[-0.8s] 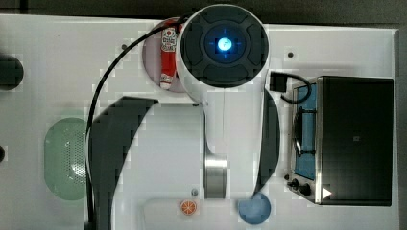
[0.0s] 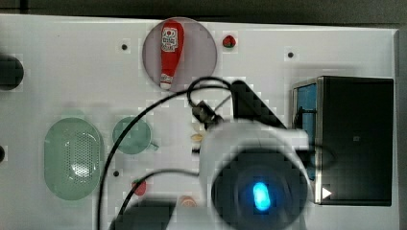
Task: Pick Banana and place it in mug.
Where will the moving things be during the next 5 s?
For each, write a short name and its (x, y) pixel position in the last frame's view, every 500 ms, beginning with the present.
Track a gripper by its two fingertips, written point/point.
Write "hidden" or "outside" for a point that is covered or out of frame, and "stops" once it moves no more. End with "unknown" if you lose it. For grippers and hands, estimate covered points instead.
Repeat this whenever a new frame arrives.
peeled yellow banana: (200, 133) (200, 133) (200, 133) (200, 133) hidden hidden (180, 145) (115, 156) hidden hidden hidden
gripper: (240, 152)/(210, 118) (233, 153)/(209, 134) (228, 140)/(202, 129) (219, 144)/(195, 135) (216, 137)/(203, 133) (222, 137)/(210, 132) (209, 130)/(191, 124) (121, 150)/(105, 142) (124, 162)/(113, 155) (144, 155)/(122, 137) (140, 154)/(116, 134)

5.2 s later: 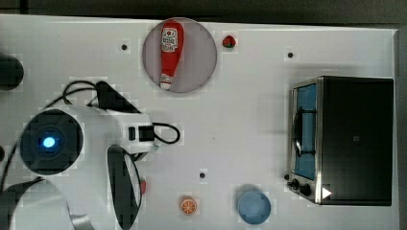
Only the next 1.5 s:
gripper: (137, 145)/(110, 121) (190, 150)/(163, 115) (249, 161)/(226, 121) (237, 162)/(211, 124)

